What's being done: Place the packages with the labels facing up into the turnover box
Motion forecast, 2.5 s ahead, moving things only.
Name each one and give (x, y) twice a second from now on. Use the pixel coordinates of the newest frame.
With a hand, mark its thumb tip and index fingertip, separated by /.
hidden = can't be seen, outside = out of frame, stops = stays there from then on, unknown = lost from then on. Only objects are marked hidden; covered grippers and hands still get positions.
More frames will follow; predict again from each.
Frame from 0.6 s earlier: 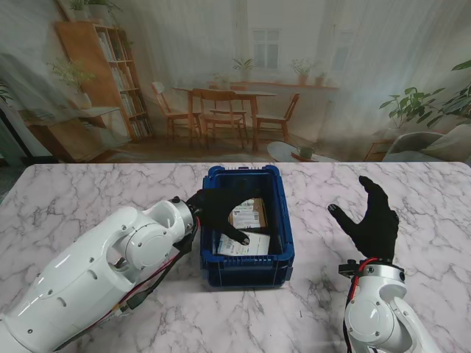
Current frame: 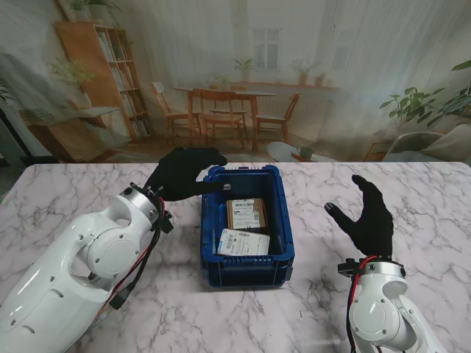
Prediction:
left hand: (229, 187)/(225, 162) (193, 182)/(188, 161) (182, 199)/(177, 188) (180, 202)/(175, 190) (178, 201)/(173, 189) (177, 200)/(172, 187)
right hand: (327, 206)/(354, 177) (322, 196)/(337, 178) (316, 193)/(324, 182) (313, 190)/(320, 182) stops

